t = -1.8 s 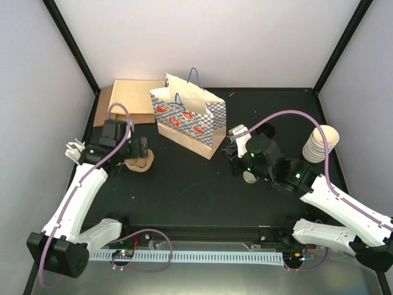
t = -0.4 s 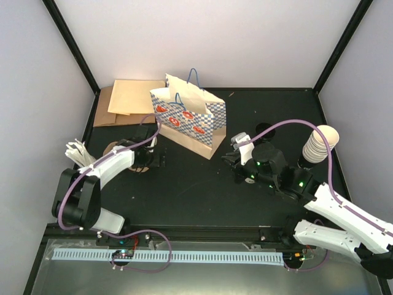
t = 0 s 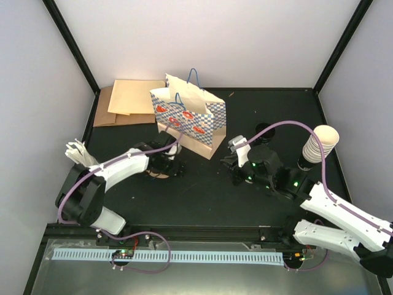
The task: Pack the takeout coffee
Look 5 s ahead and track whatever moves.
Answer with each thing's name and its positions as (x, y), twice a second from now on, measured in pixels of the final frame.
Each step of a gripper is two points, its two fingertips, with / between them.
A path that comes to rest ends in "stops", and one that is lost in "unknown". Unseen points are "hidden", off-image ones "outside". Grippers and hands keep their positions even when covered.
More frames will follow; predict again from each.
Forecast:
brown pulp cup carrier: (152, 162) (158, 165) (158, 163) (160, 163) (161, 163) (163, 163) (164, 162) (164, 161) (163, 158) (149, 145) (150, 145)
brown pulp cup carrier: (152, 162) (158, 165) (158, 164) (160, 163) (161, 163) (163, 163) (163, 163) (163, 163) (163, 165) (164, 166) (156, 167)
robot's left gripper: (167, 170)/(185, 172) (172, 162)/(187, 166) (172, 170)/(182, 173) (174, 173)/(177, 175) (174, 172)/(174, 172) (173, 167)/(174, 167) (173, 166)/(173, 166) (170, 163)/(170, 163) (169, 163)/(170, 163) (155, 147)/(155, 147) (148, 145)/(148, 145)
robot's right gripper: (221, 162)/(225, 159) (218, 166)/(222, 163) (217, 167)/(221, 165) (217, 167)/(221, 165) (217, 167)/(221, 165) (211, 170)/(214, 168) (193, 172)/(197, 171) (182, 168)/(192, 167) (180, 166)/(191, 165) (182, 172)/(193, 171) (158, 181)/(169, 177)

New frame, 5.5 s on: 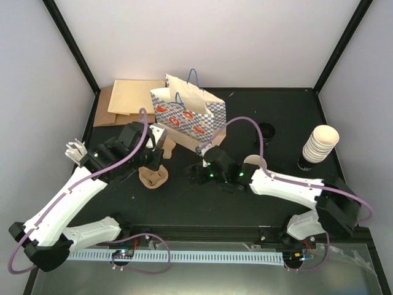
brown pulp cup carrier: (152, 146) (180, 159) (196, 173) (200, 178) stops
brown pulp cup carrier: (146, 167) (146, 167) (146, 167) (146, 167) (146, 167) (143, 167) (136, 168) stops
robot's left gripper: (161, 152)/(162, 152) (191, 168)/(191, 168) (189, 164)/(206, 175) (166, 171)/(181, 173) (168, 160)/(182, 157) (163, 167)/(173, 162) (146, 174)/(157, 169) (154, 167)/(167, 164) (162, 172)/(175, 170) (155, 168)/(169, 167) (147, 165)/(163, 163)
robot's right gripper: (184, 171)/(200, 165) (220, 159)/(238, 156) (225, 163)/(244, 160) (204, 178)/(218, 168) (202, 179)/(215, 159) (201, 186)/(207, 163) (202, 192)/(204, 170) (199, 191)/(199, 170) (205, 193)/(202, 175) (205, 188)/(200, 171) (204, 187)/(200, 176)

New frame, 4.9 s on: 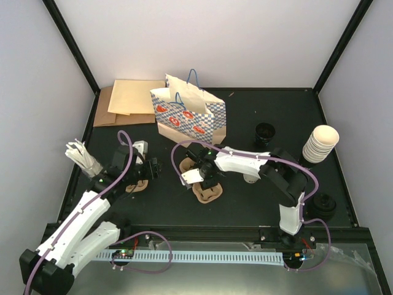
blue checkered paper bag: (189, 118) (189, 118) (189, 118) (189, 118) (189, 118) (189, 118) (190, 119) (188, 122) (185, 132) (184, 140) (180, 146)
brown pulp cup carrier: (201, 179) (199, 182) (192, 173) (206, 162) (226, 146) (235, 139) (238, 138) (237, 137) (230, 129) (218, 120) (202, 129)
robot's left gripper: (148, 165)/(163, 163) (147, 164)/(162, 162) (134, 150)/(151, 148) (156, 136)/(170, 134) (166, 108)/(182, 102) (174, 108)/(192, 99) (176, 112)/(190, 102) (174, 110)/(174, 110) (165, 127)/(166, 127) stops
robot's right gripper: (204, 187)/(199, 175) (202, 186)/(198, 178) (194, 178)/(191, 169) (201, 164)/(204, 153) (224, 148)/(230, 139) (233, 144)/(241, 135) (234, 144)/(242, 135) (232, 145)/(240, 136) (225, 137)/(232, 127) (217, 125)/(224, 115) (200, 133)/(205, 123)

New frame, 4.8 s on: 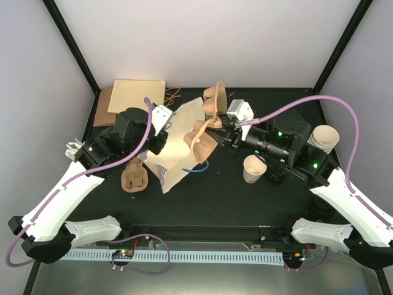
blue checkered paper bag: (179, 144) (181, 151) (183, 154) (186, 154) (193, 154) (198, 157) (196, 158) (195, 159) (192, 158) (194, 159) (197, 161)
brown pulp cup carrier: (206, 124) (194, 140) (188, 150) (191, 153) (195, 153) (199, 158) (197, 159) (196, 159) (195, 158) (197, 162) (201, 166)
robot's left gripper: (164, 126)/(164, 126) (166, 128)/(166, 128) (168, 131)/(168, 131) (172, 132)/(173, 133) (182, 134)/(182, 134) (183, 132)/(183, 132) (184, 134)/(184, 134) (187, 139)/(187, 139) (188, 141)/(188, 141) (189, 141)/(190, 141) (187, 136)/(187, 136)
robot's right gripper: (206, 128)/(212, 118) (192, 148)/(195, 139) (187, 154)/(190, 148) (192, 154)/(197, 149) (196, 155)/(203, 148) (198, 162)/(205, 154) (196, 164)/(203, 157) (196, 161)/(203, 155) (197, 162)/(203, 157) (197, 166)/(202, 162) (202, 171)/(207, 167)

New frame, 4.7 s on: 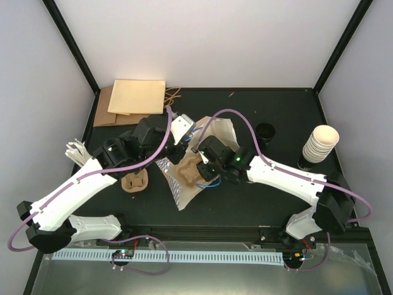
blue checkered paper bag: (196, 160) (197, 162) (196, 164) (195, 165) (195, 164) (195, 163) (194, 162) (193, 159) (191, 156) stops
brown pulp cup carrier: (199, 164) (203, 167) (204, 169) (201, 171) (200, 172) (200, 173) (199, 174) (197, 172) stops
robot's left gripper: (189, 139)/(189, 139) (185, 133)/(186, 134) (172, 129)/(186, 141) (160, 133)/(179, 150) (185, 155)/(193, 174) (166, 141)/(181, 158) (145, 132)/(164, 140) (143, 137)/(159, 138) (141, 134)/(157, 135) stops
robot's right gripper: (199, 168)/(205, 164) (204, 170)/(209, 165) (205, 173)/(211, 168) (201, 171)/(207, 165) (196, 164)/(201, 158) (197, 171)/(203, 166) (197, 174)/(202, 170) (194, 173)/(199, 168) (191, 173)/(196, 168) (197, 176)/(202, 170) (194, 182)/(206, 165)

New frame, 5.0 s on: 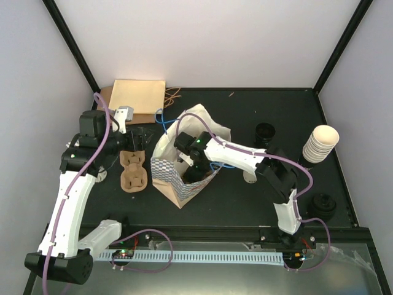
blue checkered paper bag: (189, 157) (191, 163) (193, 165) (202, 177) (204, 178) (204, 176) (205, 174) (205, 173) (201, 168) (197, 161) (193, 155)
brown pulp cup carrier: (195, 171) (196, 173) (196, 173) (204, 182) (206, 184) (206, 184) (206, 184) (206, 184) (203, 180) (200, 174) (197, 167)
robot's left gripper: (138, 132)/(155, 133) (144, 132)/(159, 135) (155, 138)/(170, 144) (153, 131)/(171, 140) (142, 125)/(164, 134) (156, 129)/(175, 140) (173, 133)/(187, 144) (182, 143)/(190, 149) (180, 146)/(180, 146) (171, 139)/(171, 139) (169, 137)/(169, 137)
robot's right gripper: (194, 183)/(207, 165) (190, 172)/(204, 154) (187, 162)/(202, 143) (187, 146)/(205, 127) (197, 122)/(222, 107) (202, 117)/(229, 103) (212, 104)/(243, 91) (217, 104)/(247, 92) (223, 117)/(253, 104) (225, 133)/(253, 122) (229, 139)/(256, 126)

